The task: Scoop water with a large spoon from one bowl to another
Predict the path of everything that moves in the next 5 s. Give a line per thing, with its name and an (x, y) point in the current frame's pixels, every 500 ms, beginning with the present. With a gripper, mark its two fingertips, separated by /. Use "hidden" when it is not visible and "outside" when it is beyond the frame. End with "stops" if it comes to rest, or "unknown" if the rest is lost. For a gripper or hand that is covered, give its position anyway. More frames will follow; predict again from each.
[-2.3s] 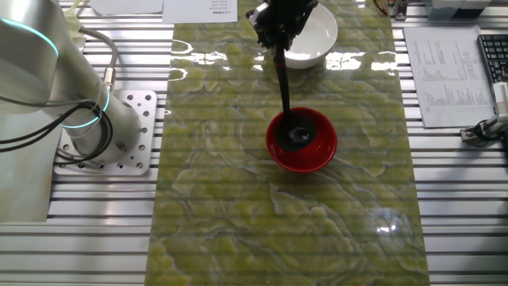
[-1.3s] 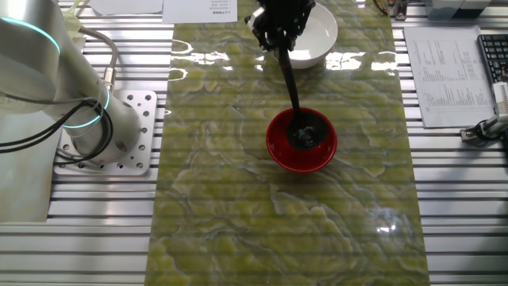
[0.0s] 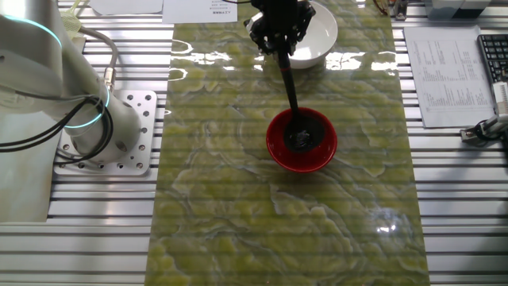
gripper: (278, 57)/(287, 53) (277, 55)/(286, 51) (278, 55)/(287, 51) (277, 55)/(287, 51) (278, 54)/(287, 51) (278, 55)/(287, 51) (278, 54)/(288, 51) (278, 54)/(287, 51) (282, 55)/(292, 52) (288, 55)/(298, 52) (288, 56)/(298, 53)

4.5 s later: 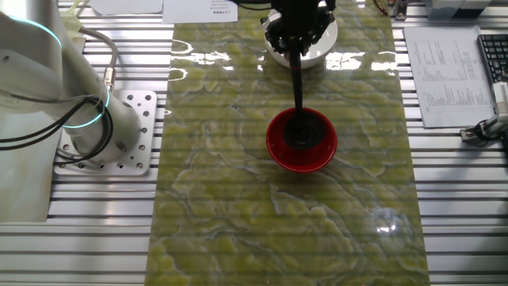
gripper: (288, 55)/(298, 52) (288, 56)/(298, 53) (287, 56)/(297, 53) (289, 54)/(299, 51) (294, 51)/(304, 48) (300, 55)/(310, 52) (300, 54)/(310, 52) (299, 51)/(309, 48) (298, 51)/(308, 48) (299, 51)/(309, 49) (303, 50)/(314, 49)

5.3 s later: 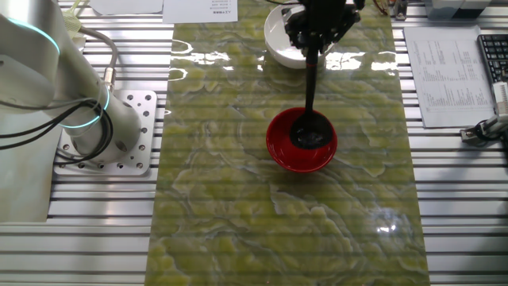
gripper: (307, 51)/(318, 49) (312, 48)/(322, 46) (309, 48)/(320, 46) (308, 49)/(319, 48) (312, 51)/(323, 49) (313, 54)/(324, 53) (311, 57)/(323, 56) (311, 63)/(322, 62) (311, 67)/(322, 66) stops

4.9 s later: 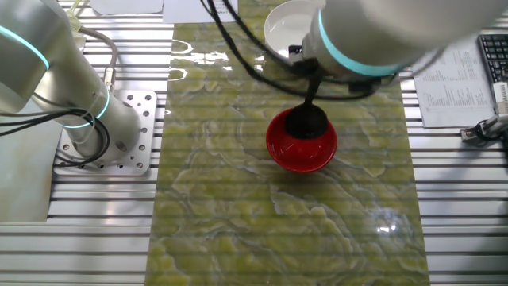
large black spoon: (310, 110) (311, 113) (314, 114) (319, 119) (321, 125) hidden hidden hidden hidden hidden hidden
gripper: (311, 68)/(323, 68) (311, 69)/(323, 69) (312, 69)/(323, 70) (322, 73)/(334, 73) (324, 76)/(336, 77) (324, 82)/(336, 83) (322, 87)/(334, 88) (319, 91)/(331, 92) stops

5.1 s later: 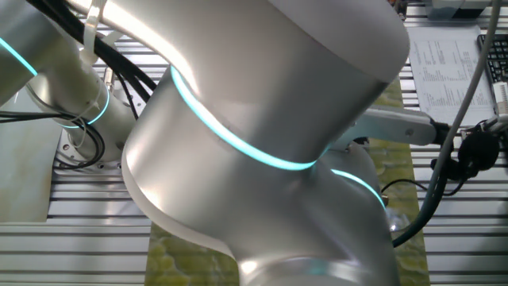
gripper: (318, 93)/(331, 94) (319, 92)/(331, 94) (322, 88)/(334, 90) (334, 70)/(346, 73) (337, 63)/(349, 66) (336, 52)/(348, 54) (334, 46)/(346, 48) (330, 44)/(341, 45) (326, 47)/(337, 49) (326, 49)/(336, 51) (325, 52)/(336, 53)

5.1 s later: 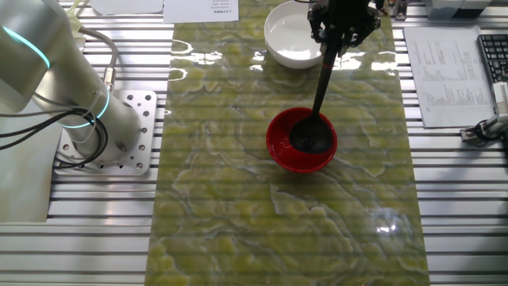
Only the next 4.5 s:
large black spoon: (317, 110) (317, 110) (317, 112) (317, 116) (317, 118) (308, 126) (317, 108) (326, 109) stops
gripper: (324, 52)/(335, 53) (324, 53)/(334, 55) (323, 55)/(334, 56) (322, 60)/(332, 61) (322, 60)/(333, 62) (322, 61)/(332, 62) (320, 56)/(340, 58) (327, 56)/(348, 59) (334, 61)/(348, 64) (342, 66)/(344, 67)

